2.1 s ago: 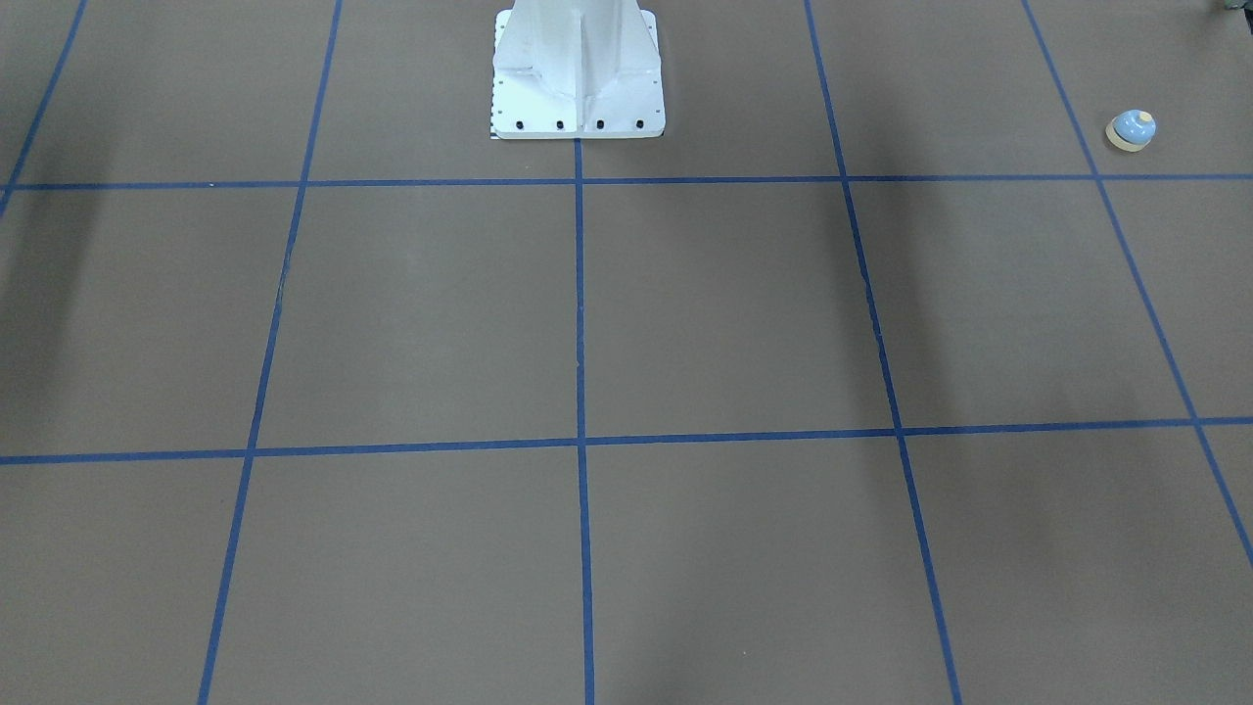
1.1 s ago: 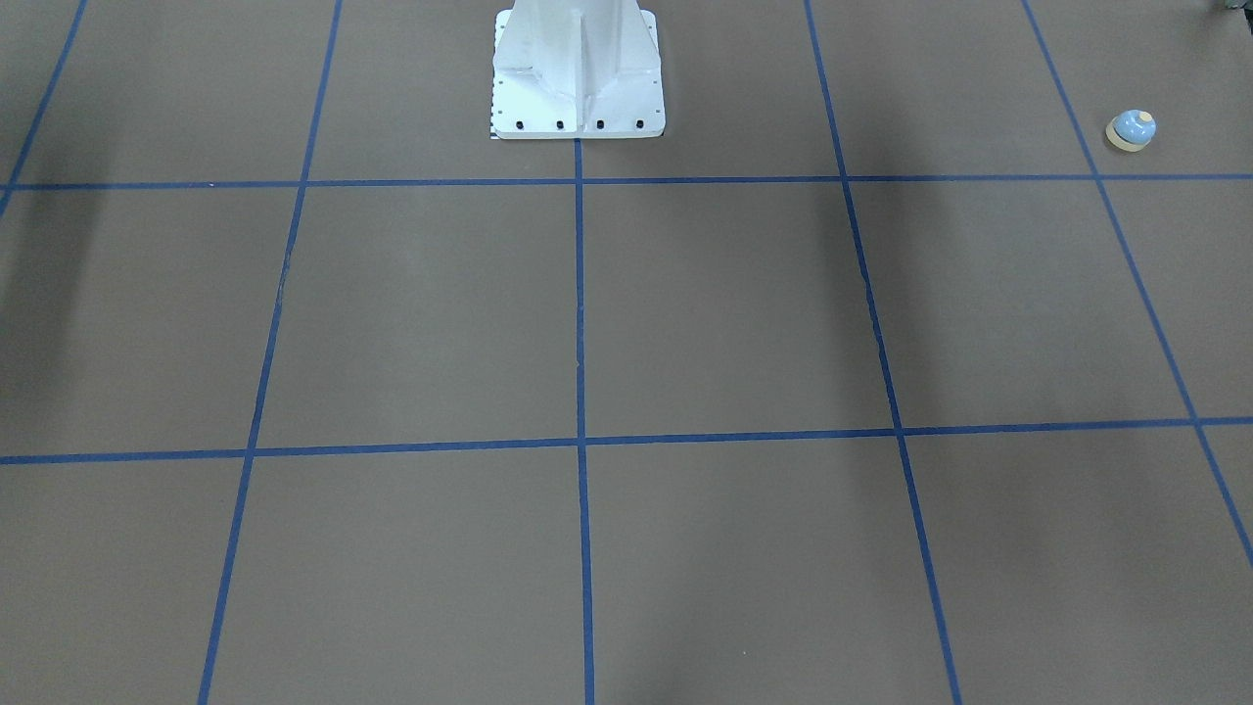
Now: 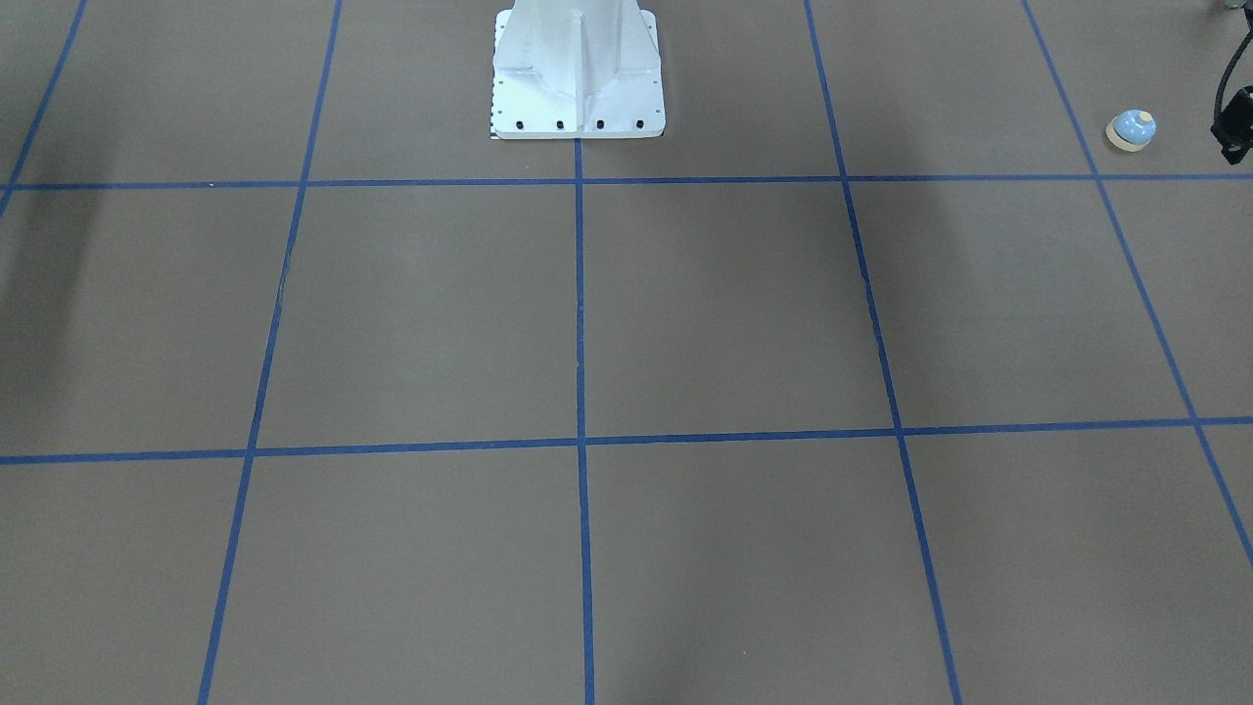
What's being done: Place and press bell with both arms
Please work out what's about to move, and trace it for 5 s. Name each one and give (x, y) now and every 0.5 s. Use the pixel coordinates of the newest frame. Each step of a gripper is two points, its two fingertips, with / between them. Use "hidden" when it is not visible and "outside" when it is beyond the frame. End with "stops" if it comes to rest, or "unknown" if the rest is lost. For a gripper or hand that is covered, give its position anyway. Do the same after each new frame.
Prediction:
robot's left gripper: outside/(1230, 159) (1213, 103)/(1148, 161) (1167, 63)/(1138, 130) (1158, 62)/(1154, 124) (1147, 86)/(1155, 140) (1147, 90)/(1164, 140) (1144, 94)/(1165, 141) (1132, 100)/(1151, 146) (1126, 108)/(1144, 153) (1124, 109)/(1143, 153) (1124, 109)/(1138, 142)

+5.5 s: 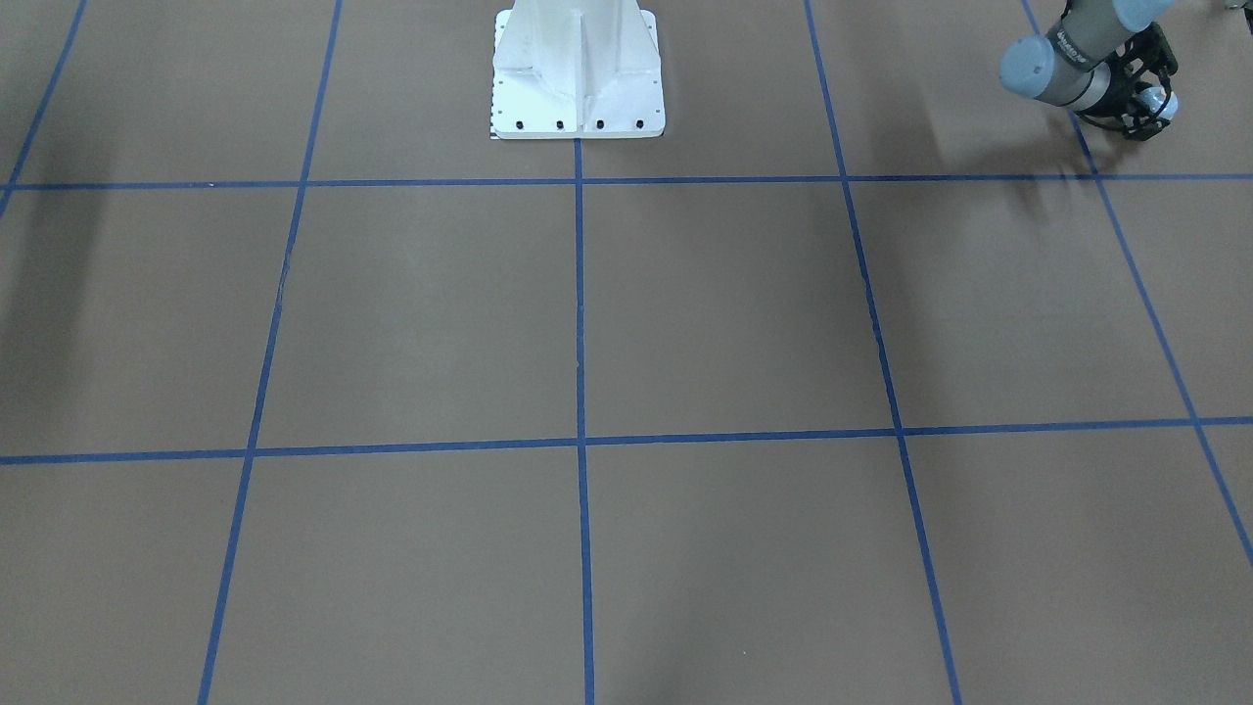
small blue bell: (1155, 106) (1158, 113) (1161, 121) (1109, 165) (992, 253) (856, 314) (700, 348) (626, 379) (591, 399) (586, 402) (582, 406)
robot's left gripper: (1149, 92)/(1163, 124) (1186, 34)/(1194, 73) (1170, 47)/(1167, 92) (1148, 172)/(1128, 217) (1045, 267)/(1006, 305) (855, 316)/(799, 327) (713, 362)/(660, 352) (633, 383)/(582, 374) (613, 411)/(563, 404) (609, 416)/(555, 409) (592, 404)/(519, 392)

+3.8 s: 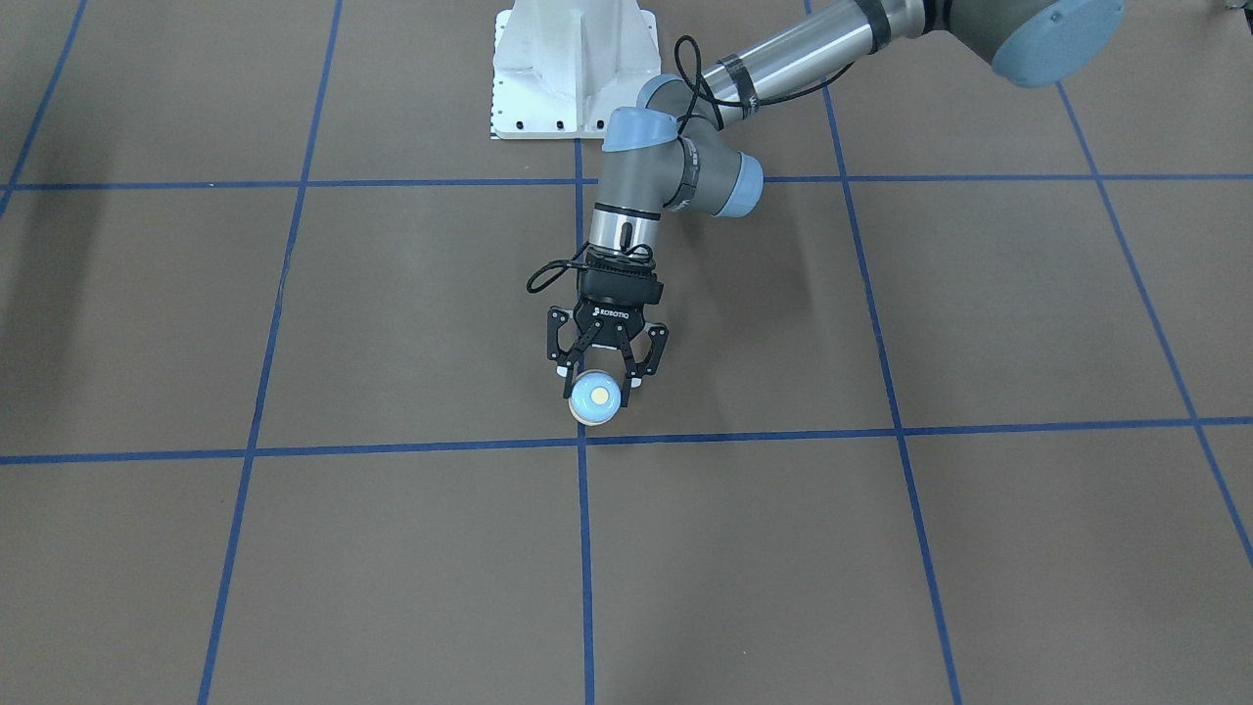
robot's left gripper: (619, 405)/(568, 398) (607, 415)/(557, 408) (608, 409)/(538, 399) (581, 407)/(504, 392) (692, 484)/(611, 475) (897, 498)/(818, 490) (1065, 416)/(987, 410) (1145, 345)/(1065, 342) (1170, 313)/(1090, 310) stops
robot's right gripper: outside outside outside outside outside outside (303, 345)/(215, 349) (447, 341)/(409, 341) (526, 373)/(526, 373) (566, 398)/(566, 398) (583, 409)/(583, 409)

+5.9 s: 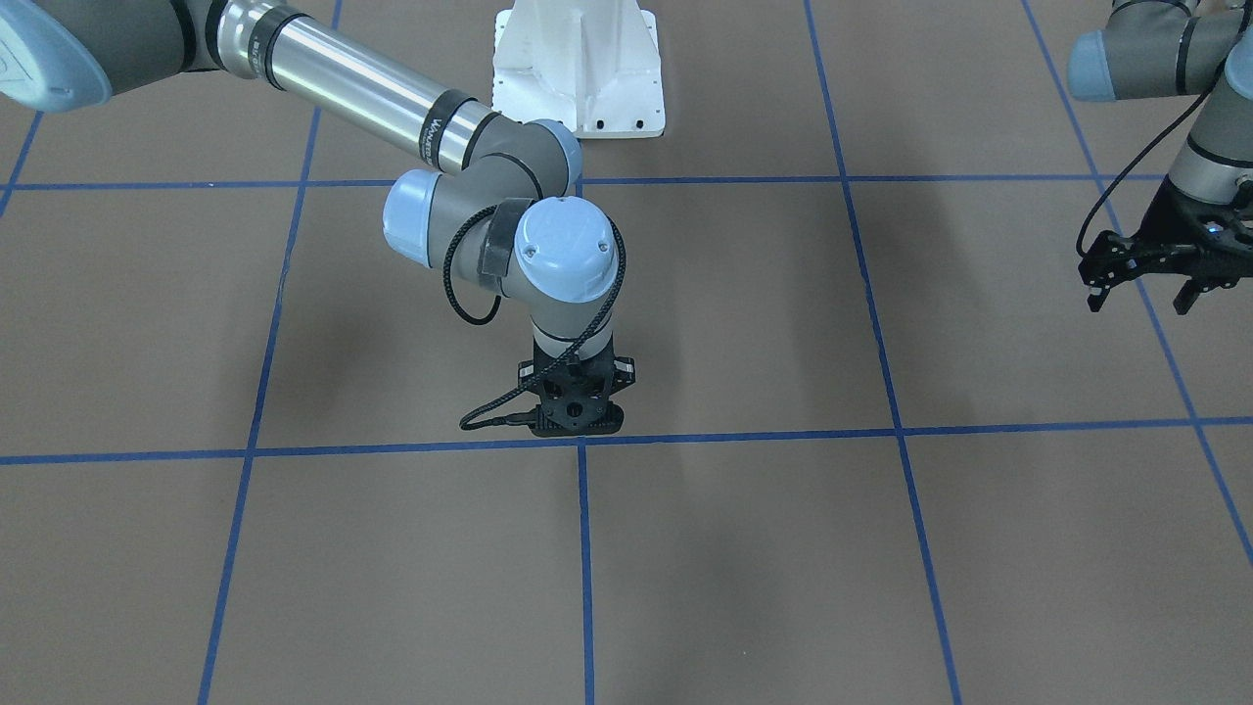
robot's left gripper: (1174, 312)/(1094, 308) (1174, 312)/(1094, 309) (1175, 311)/(1095, 308) (1194, 300)/(1115, 296) outside/(1227, 250) outside stops
robot's right gripper: (578, 409)/(578, 409) (578, 408)/(578, 408) (586, 406)/(585, 406) (513, 383)/(467, 387) (247, 352)/(145, 372) outside outside outside stops

